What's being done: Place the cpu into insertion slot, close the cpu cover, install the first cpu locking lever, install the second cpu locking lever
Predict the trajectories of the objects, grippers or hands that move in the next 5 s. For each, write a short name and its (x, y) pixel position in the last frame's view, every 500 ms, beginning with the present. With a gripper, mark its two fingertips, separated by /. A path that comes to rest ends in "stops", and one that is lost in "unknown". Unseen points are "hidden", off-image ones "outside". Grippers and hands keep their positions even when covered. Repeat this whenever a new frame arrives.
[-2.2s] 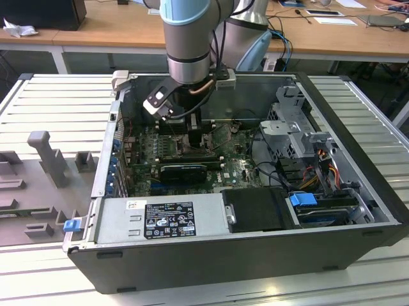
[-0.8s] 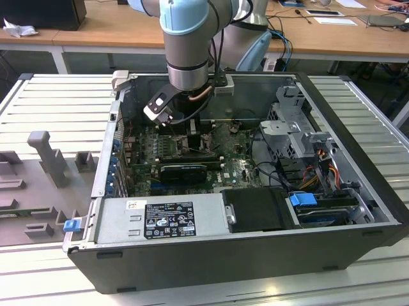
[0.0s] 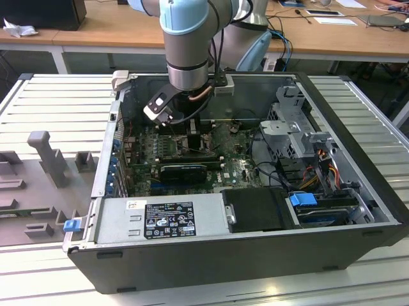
gripper: (194, 154)/(193, 139) (195, 150)/(193, 137) (194, 142)/(194, 142) (194, 140)/(194, 140) (196, 140)/(196, 140) (200, 140)/(200, 140) (200, 138)/(200, 138) (201, 134)/(201, 134) (203, 132)/(203, 132) (205, 129)/(205, 129) (208, 128)/(208, 128)

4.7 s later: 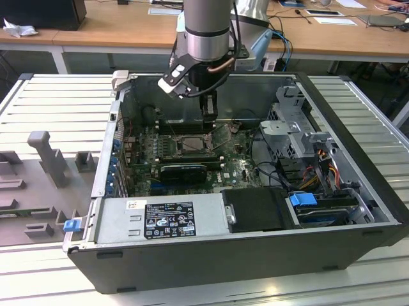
gripper: (206, 129)/(206, 129) (208, 126)/(208, 126) (210, 125)/(210, 125) (214, 125)/(214, 125) (218, 124)/(218, 124) (224, 124)/(224, 124) (229, 124)/(228, 124) (232, 124)/(232, 124) (232, 125)/(232, 125) (233, 128)/(233, 128) (237, 130)/(237, 129)

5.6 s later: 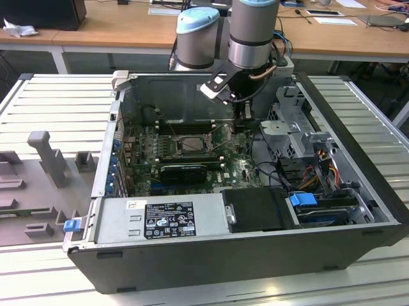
metal CPU socket cover: (219, 136) (219, 135) (217, 135) (216, 134) (214, 134) (212, 133) (212, 133) (211, 133) stops
gripper: (238, 133)/(238, 133) (233, 133)/(233, 133) (231, 133)/(231, 133) (228, 133)/(228, 133) (225, 133)/(225, 133) (223, 133)/(223, 133) (223, 133)/(223, 133) (221, 133)/(221, 133) (219, 132)/(219, 132) stops

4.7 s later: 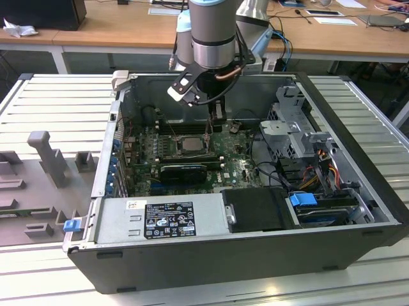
metal CPU socket cover: (208, 133) (208, 133) (202, 137) (193, 143) stops
gripper: (217, 132)/(217, 132) (216, 132)/(216, 132) (215, 132)/(215, 132) (215, 132)/(215, 132) (214, 132)/(214, 132) (214, 132)/(214, 132) (213, 132)/(213, 132) (212, 132)/(212, 132) (211, 133)/(211, 133) (204, 134)/(204, 134) (202, 136)/(202, 136)

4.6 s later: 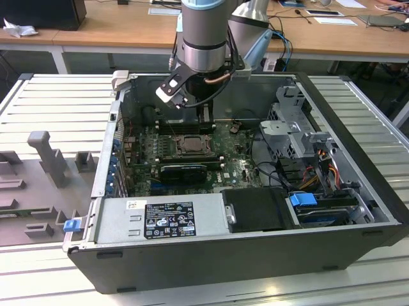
gripper: (204, 135)/(204, 134) (202, 136)/(202, 136) (200, 136)/(200, 136) (197, 136)/(197, 136) (195, 136)/(195, 136) (194, 136)/(194, 136) (195, 132)/(195, 132) (195, 130)/(195, 130) stops

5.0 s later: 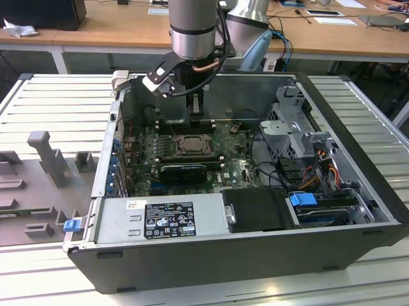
gripper: (195, 127)/(195, 127) (195, 127)/(195, 127) (195, 126)/(195, 126) (195, 125)/(195, 125) (195, 124)/(195, 124) (195, 123)/(195, 123) (195, 122)/(195, 122) (196, 120)/(195, 120) (196, 118)/(196, 118) stops

